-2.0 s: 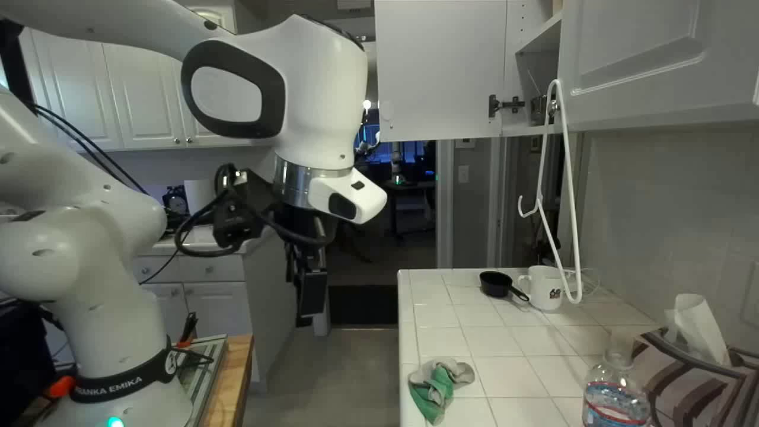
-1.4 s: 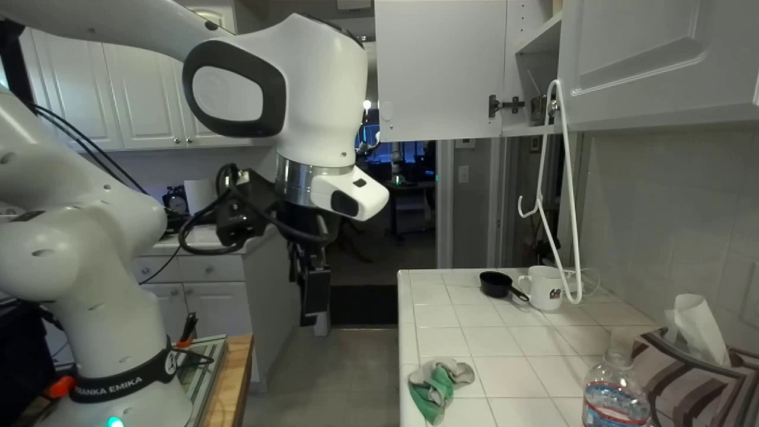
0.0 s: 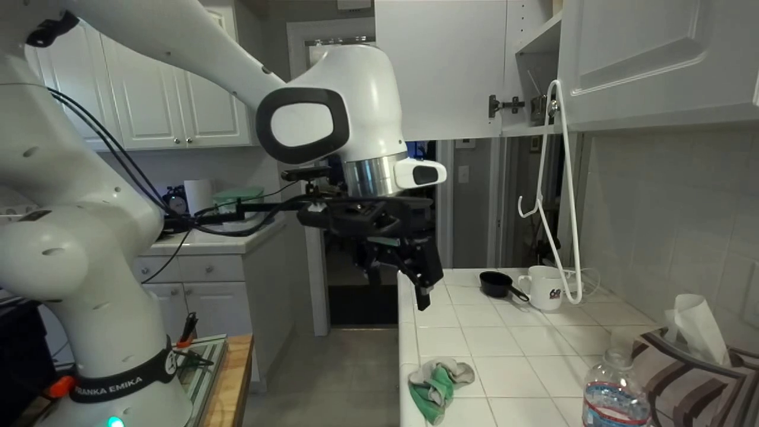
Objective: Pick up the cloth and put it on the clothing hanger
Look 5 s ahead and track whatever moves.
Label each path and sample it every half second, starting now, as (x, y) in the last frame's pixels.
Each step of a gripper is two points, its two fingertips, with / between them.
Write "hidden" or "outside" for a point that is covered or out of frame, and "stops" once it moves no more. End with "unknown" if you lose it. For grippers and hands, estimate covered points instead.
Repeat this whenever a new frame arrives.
gripper: (423, 308)/(380, 294) (440, 323)/(389, 315) (448, 324)/(395, 321) (470, 331)/(418, 337) (460, 355)/(414, 361) (445, 370)/(421, 373) (449, 378)/(421, 381) (445, 384)/(422, 386) (444, 384)/(425, 386) (438, 383)/(436, 383) (439, 379)/(437, 380)

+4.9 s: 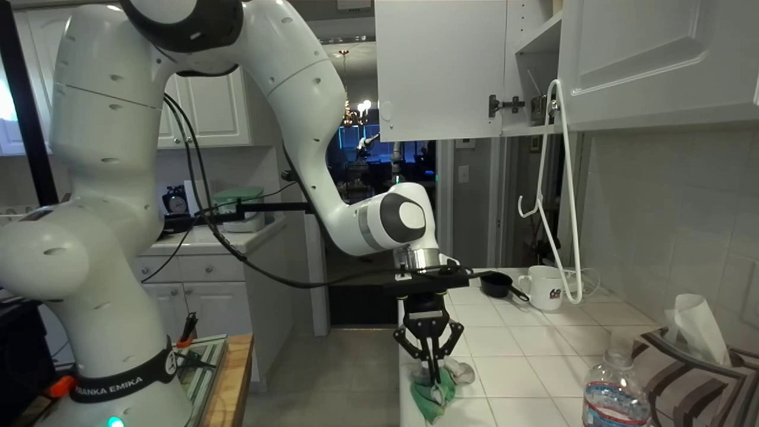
green and grey cloth: (439, 387) (446, 370) (451, 365) (452, 379) (452, 385) stops
gripper: (438, 382)/(436, 382) (451, 352)/(450, 352) (454, 331)/(450, 332) (450, 335)/(449, 335) (451, 348)/(431, 354) (448, 360)/(417, 364) (459, 364)/(434, 366) (460, 373)/(435, 375) (456, 383)/(436, 384) (449, 385)/(447, 385) (457, 385)/(438, 386)

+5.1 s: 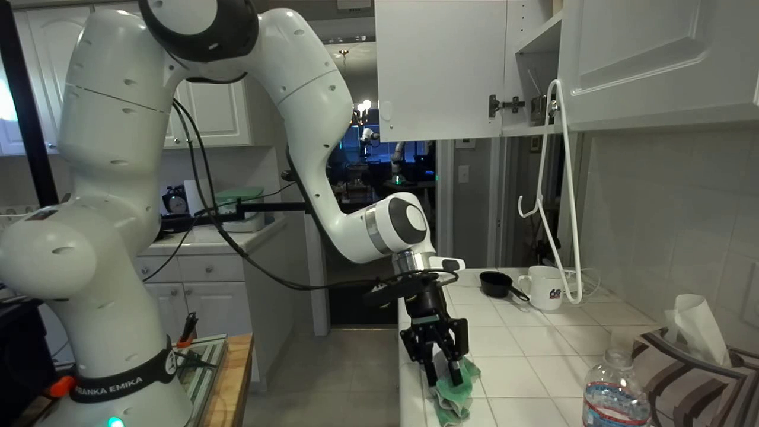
green and grey cloth: (454, 387) (454, 387) (454, 386) (453, 385) (468, 368) (481, 321) (476, 277) (478, 278) (490, 252) (485, 217) (513, 202)
gripper: (458, 384)/(436, 385) (455, 384)/(440, 384) (455, 378)/(442, 379) (450, 376)/(448, 376) (469, 338)/(467, 339) (490, 249)/(488, 251) (485, 207)/(483, 209) (484, 208)/(483, 210) (495, 187)/(493, 189) (495, 144)/(493, 146) (516, 131)/(514, 132)

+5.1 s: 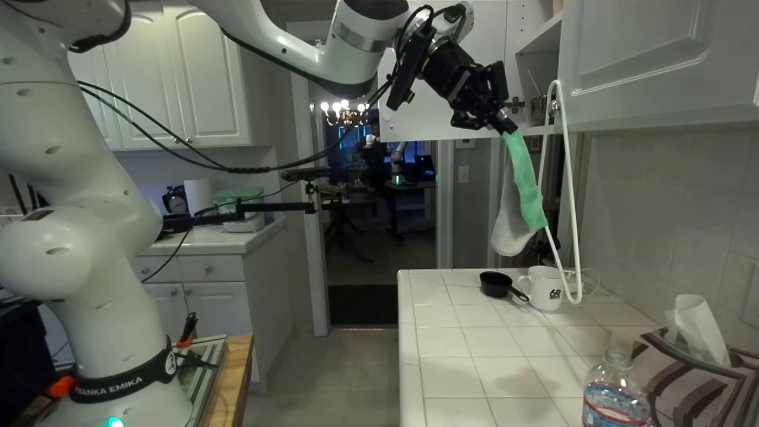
green and grey cloth: (518, 200) (506, 205) (498, 201) (511, 202) (527, 202) (539, 202) (551, 208) (567, 211) (559, 215) stops
gripper: (516, 131)/(514, 132) (500, 137)/(499, 138) (496, 137)/(495, 138) (525, 139)/(524, 140) (530, 139)/(529, 140) (541, 143)/(540, 144) (558, 156)/(557, 157) (567, 147)/(566, 148) (554, 154)/(553, 155) (559, 157)/(558, 158) (577, 147)/(576, 148)

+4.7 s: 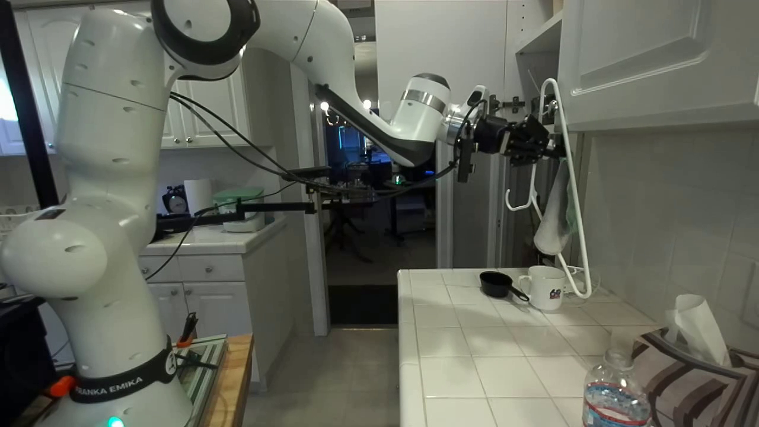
green and grey cloth: (560, 213) (563, 216) (562, 226) (559, 237) (551, 247) (544, 256) (538, 256) (532, 247) (538, 256) (550, 257) (553, 242)
gripper: (568, 153)/(567, 154) (576, 151)/(575, 153) (580, 160)/(579, 161) (571, 178)/(571, 180) (569, 181)/(568, 182) (549, 205)/(548, 206) (525, 194)/(525, 196) (499, 188)/(499, 190) (501, 249)/(501, 250) (526, 239)/(525, 240) (536, 187)/(536, 189)

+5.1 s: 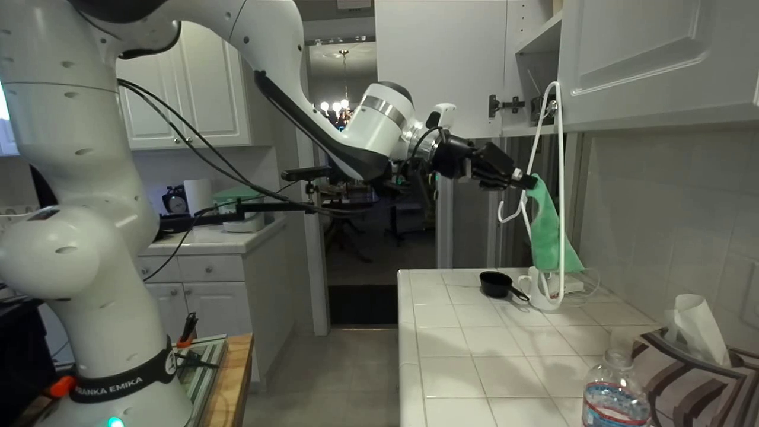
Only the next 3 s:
green and grey cloth: (554, 240) (553, 252) (552, 263) (550, 271) (548, 277) (545, 279) (557, 279)
gripper: (536, 183)/(536, 185) (529, 203)/(529, 205) (528, 239)/(528, 240) (513, 278)/(512, 279) (482, 282)/(473, 286) (455, 267)/(434, 265) (445, 306)/(425, 292)

